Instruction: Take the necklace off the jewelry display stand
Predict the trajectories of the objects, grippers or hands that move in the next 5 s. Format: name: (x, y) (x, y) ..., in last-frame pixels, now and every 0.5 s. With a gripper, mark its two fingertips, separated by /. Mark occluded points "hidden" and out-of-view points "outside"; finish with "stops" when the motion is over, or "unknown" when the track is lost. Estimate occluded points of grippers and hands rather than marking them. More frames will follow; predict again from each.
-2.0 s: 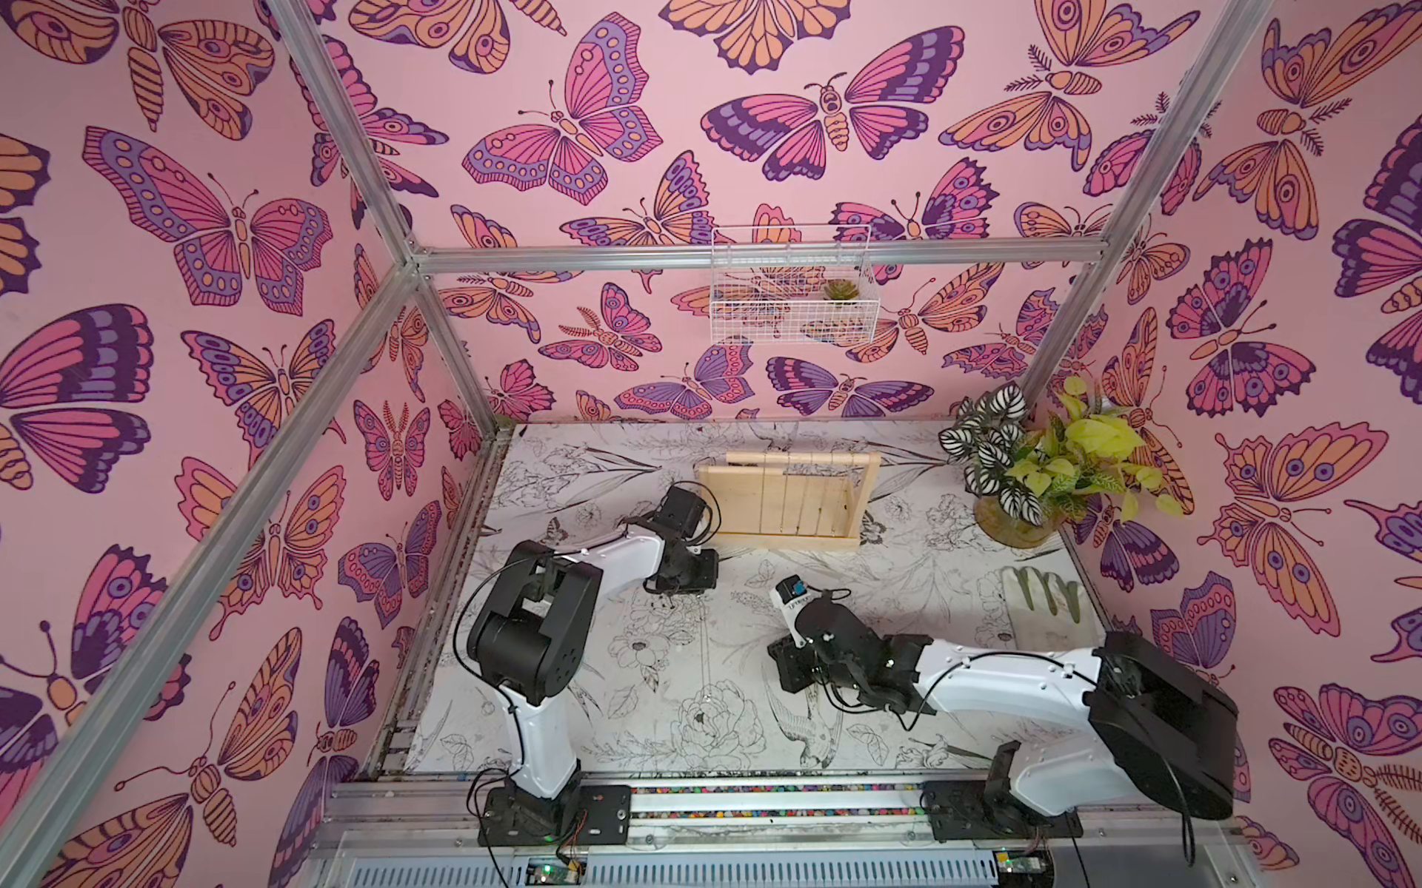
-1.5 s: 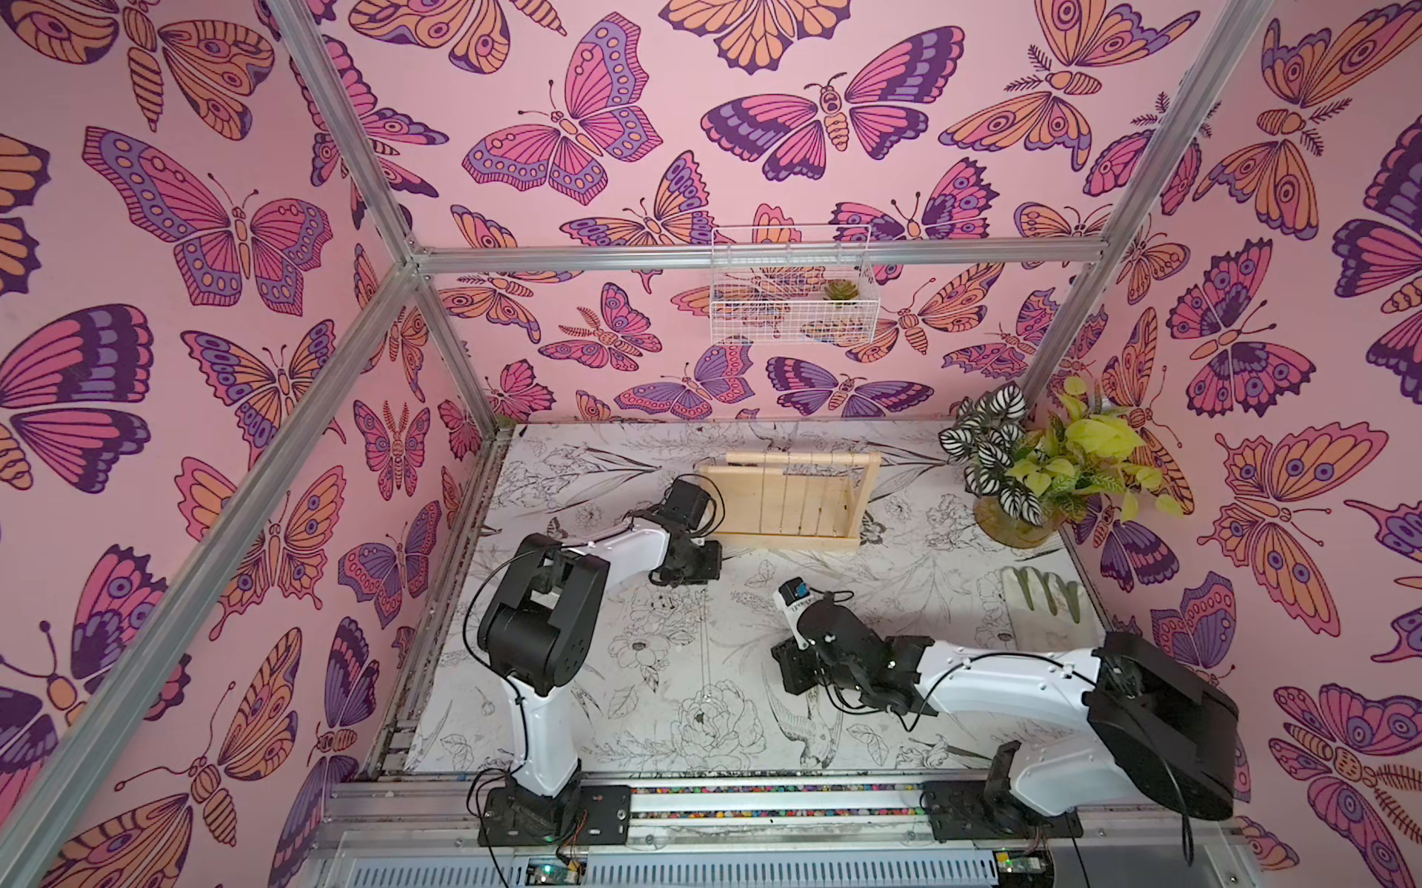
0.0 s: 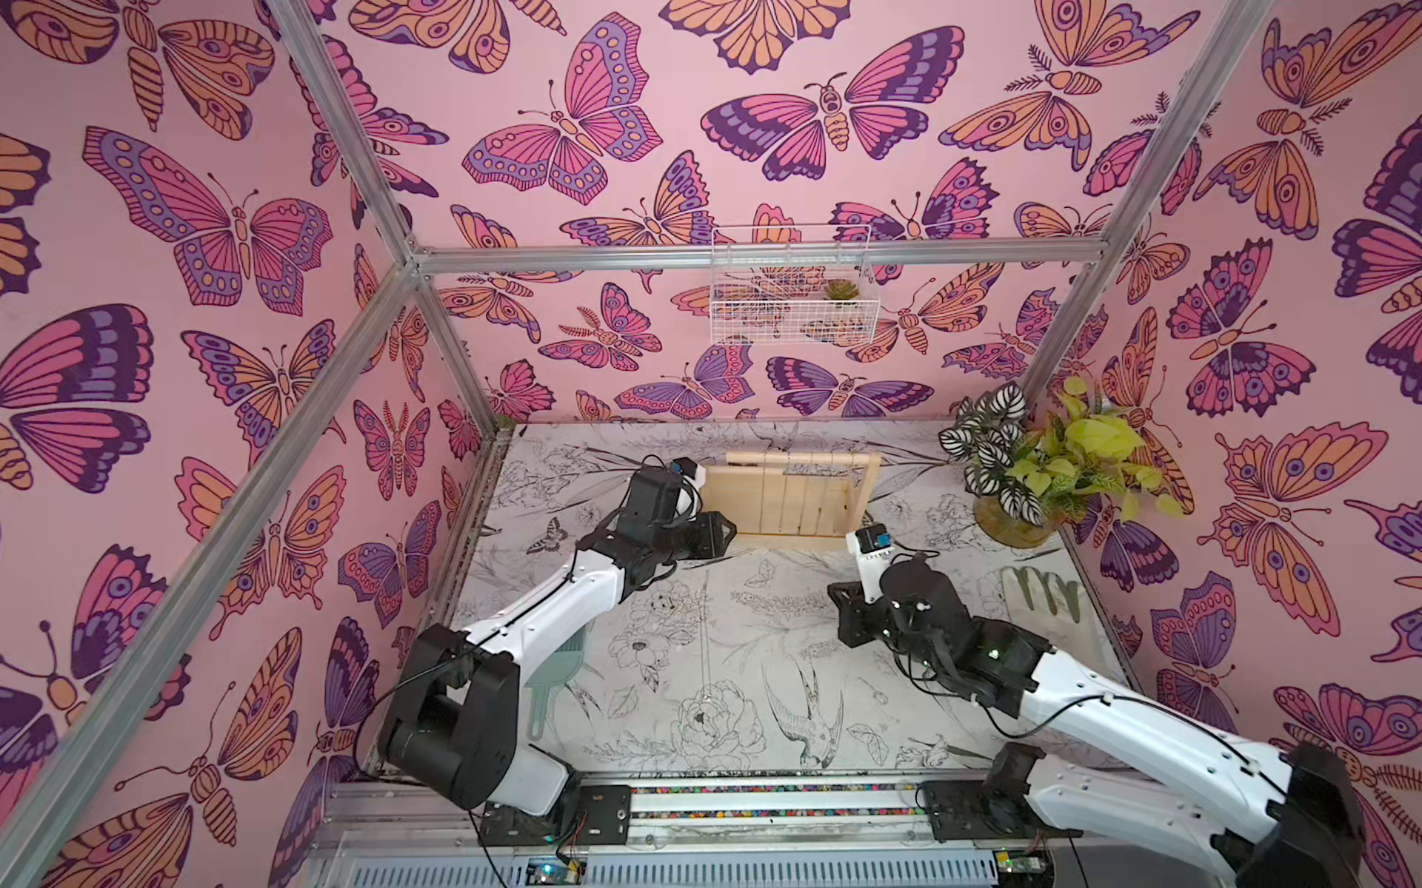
robot's left gripper: (716, 532)/(736, 530) (763, 523)/(783, 528) (763, 500)/(782, 505) (758, 482)/(774, 486) (764, 471)/(777, 475) (769, 464)/(773, 465) (768, 467)/(768, 467) (754, 463)/(755, 463) (754, 468)/(755, 468) (745, 471)/(766, 476) (745, 474)/(768, 480)
robot's right gripper: (829, 589)/(829, 589) (867, 584)/(867, 584) (878, 596)/(878, 596) (876, 603)/(876, 603) stops

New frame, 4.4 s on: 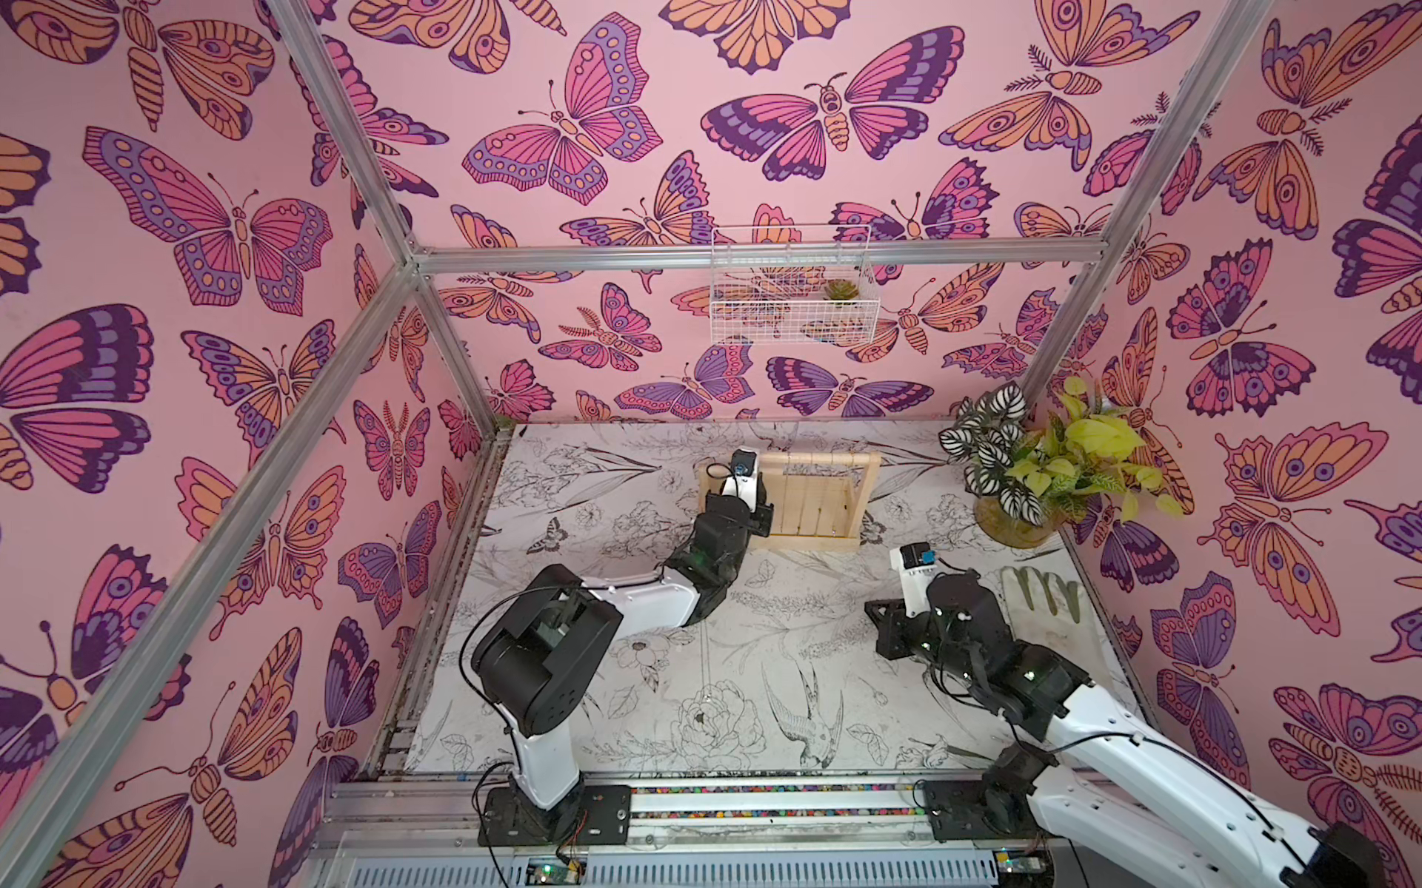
robot's left gripper: (748, 472)/(762, 475) (745, 474)/(768, 479) (745, 470)/(767, 476) (748, 465)/(768, 470) (755, 466)/(763, 468) (758, 467)/(759, 467) (750, 461)/(750, 461) (738, 452)/(738, 452) (717, 446)/(718, 446) (709, 448)/(710, 448) (701, 447)/(701, 447)

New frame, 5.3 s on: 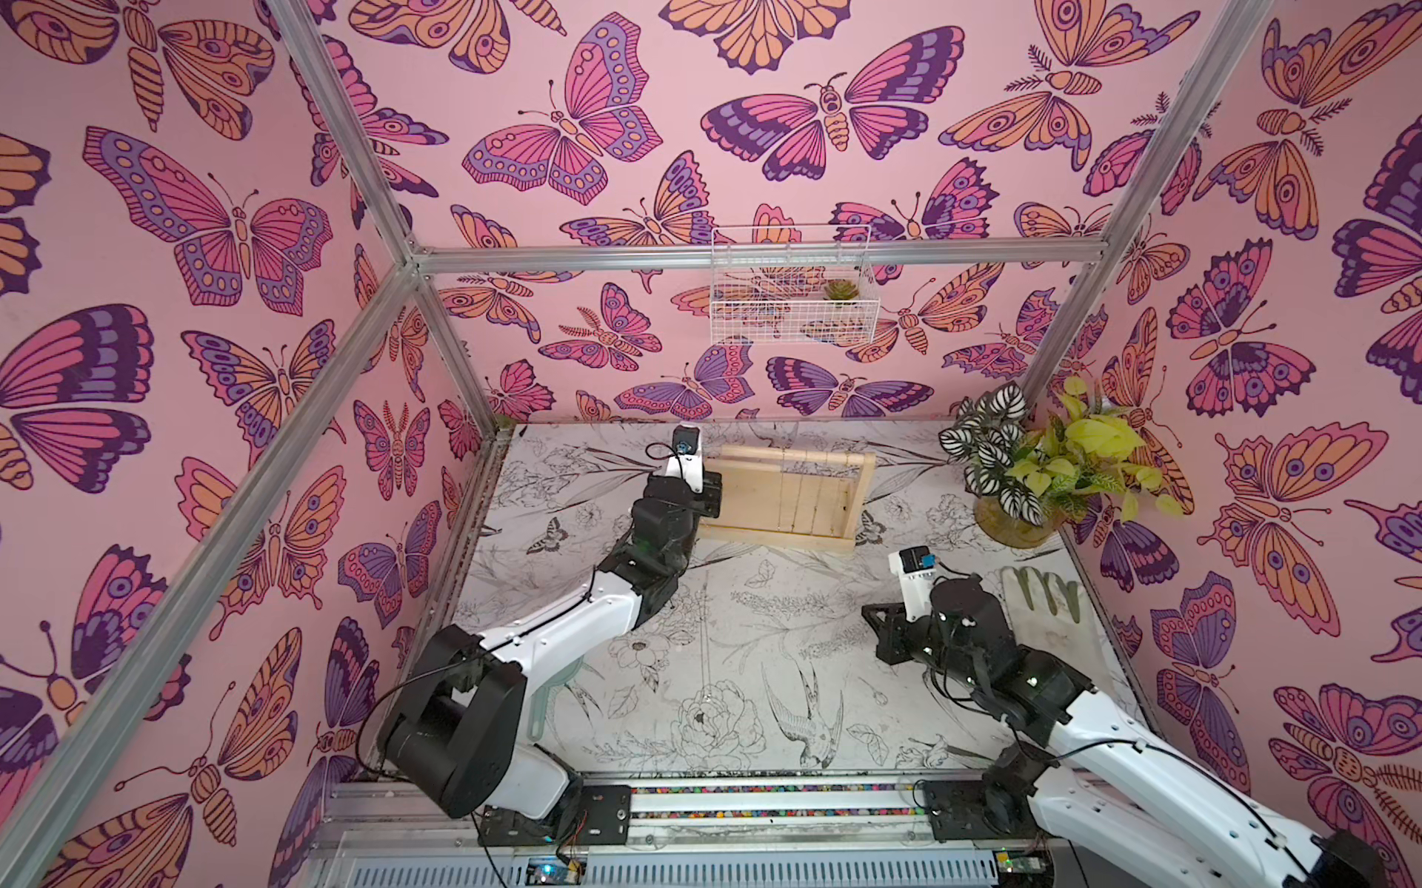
thin chain necklace: hidden hidden (724, 569) (752, 616) (765, 653) (771, 677) (765, 690) (752, 698) (748, 698) (747, 692) (748, 667)
robot's left gripper: (698, 450)/(699, 450) (709, 469)/(709, 469) (723, 533)/(723, 533) (753, 580)/(753, 580) (767, 619)/(768, 620) (775, 644)/(775, 644) (773, 653)/(774, 654) (753, 663)/(753, 663) (747, 672)/(747, 673) (745, 656)/(745, 656) (747, 626)/(748, 626)
robot's right gripper: (863, 610)/(863, 610) (864, 614)/(864, 614) (864, 622)/(864, 622) (869, 626)/(869, 626) (875, 632)/(875, 632) (879, 636)/(879, 636) (880, 639)/(880, 639) (883, 643)/(883, 643) (883, 646)/(883, 646) (879, 649)/(879, 649) (871, 648)/(871, 648)

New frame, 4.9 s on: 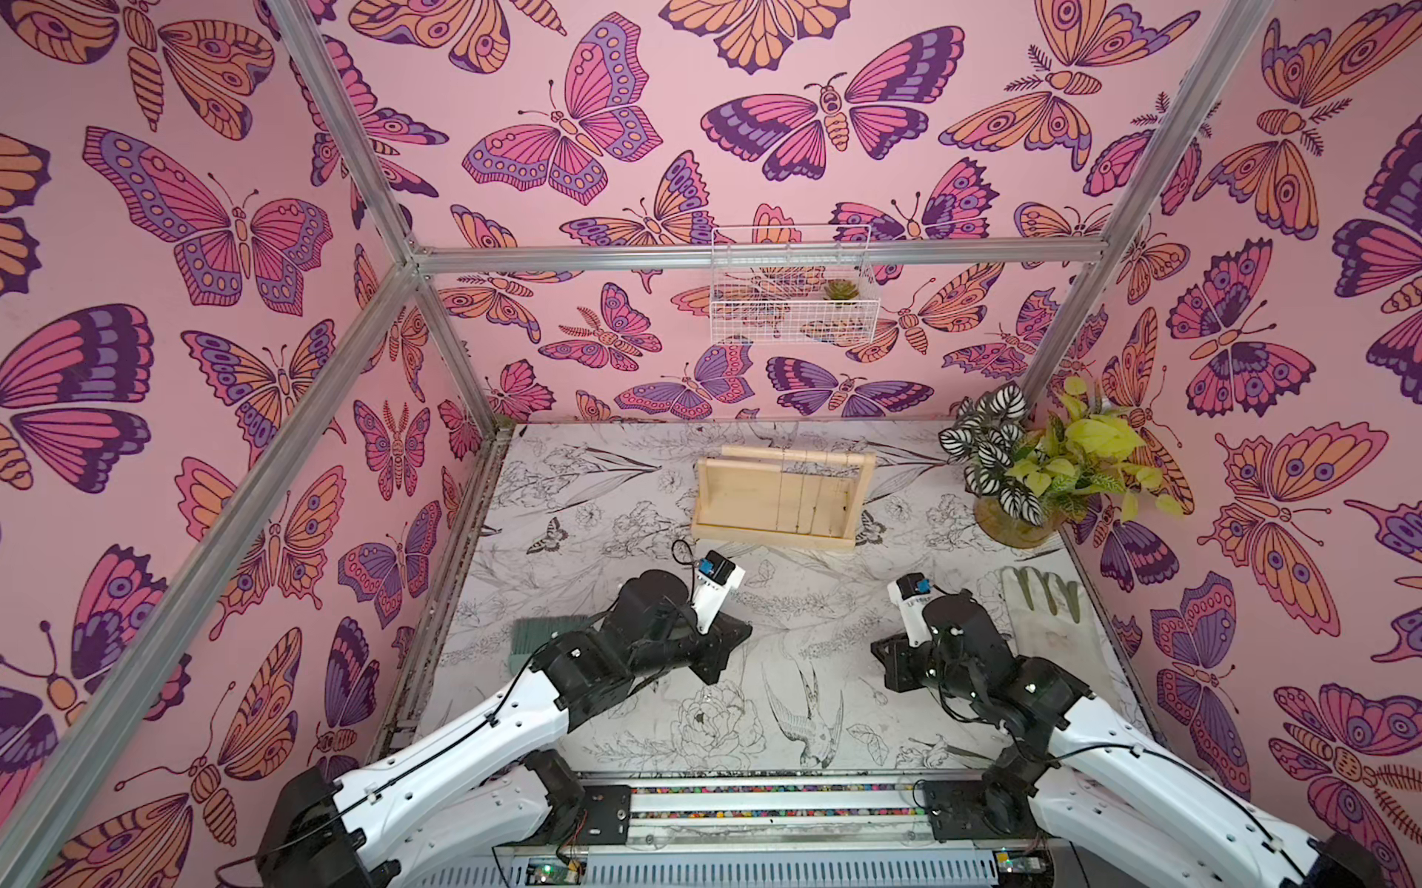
thin chain necklace: (749, 670) (747, 655) (751, 652) (758, 660) (763, 676) (761, 679) (752, 667) (751, 661) (751, 648) stops
robot's left gripper: (748, 629)/(748, 629) (744, 612)/(745, 612) (751, 606)/(751, 606) (757, 615)/(758, 616) (766, 642)/(766, 643) (764, 644)/(765, 645) (749, 626)/(750, 626) (752, 617)/(753, 617) (752, 596)/(753, 597) (751, 579)/(752, 579) (749, 573)/(749, 573)

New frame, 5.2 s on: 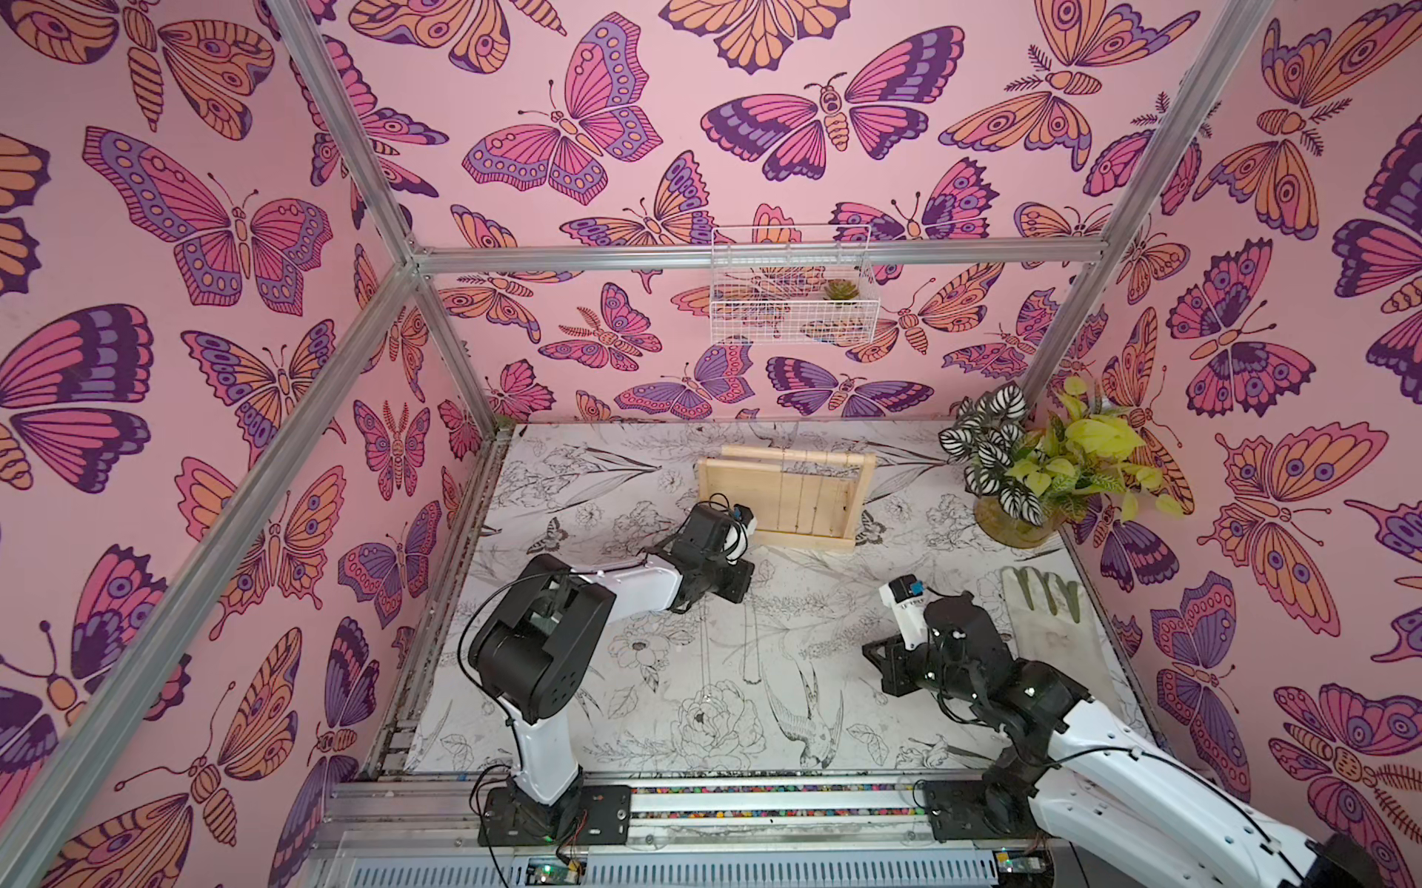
robot's left gripper: (747, 575)/(748, 575) (742, 567)/(748, 570) (739, 559)/(747, 562) (741, 524)/(754, 529) (766, 508)/(781, 514) (776, 485)/(789, 491) (785, 467)/(792, 470) (788, 462)/(789, 463) (767, 466)/(768, 466) (750, 458)/(772, 467) (763, 472)/(779, 480)

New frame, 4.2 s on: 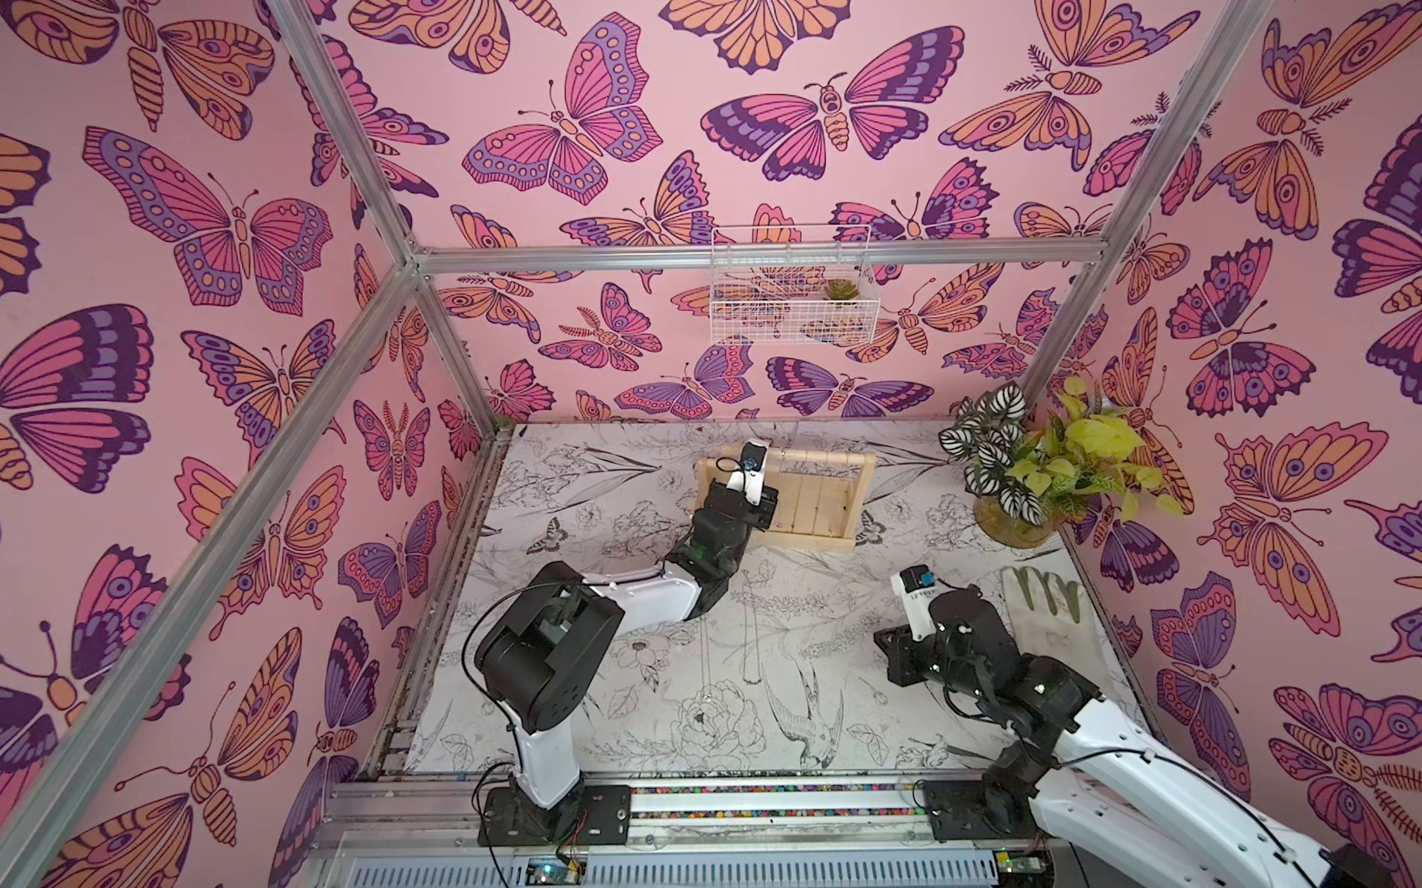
thin chain necklace: (780, 493) (780, 493) (780, 493) (780, 493) (780, 491) (780, 489) (772, 489) (760, 490) (753, 491) (745, 491) (733, 491)
robot's left gripper: (759, 462)/(759, 462) (757, 463)/(779, 474) (766, 471)/(782, 479) (777, 472)/(791, 478) (780, 462)/(793, 468) (786, 461)/(787, 461) (773, 461)/(773, 461) (754, 460)/(754, 460) (747, 459)/(748, 459) (739, 458)/(740, 458) (727, 458)/(727, 458)

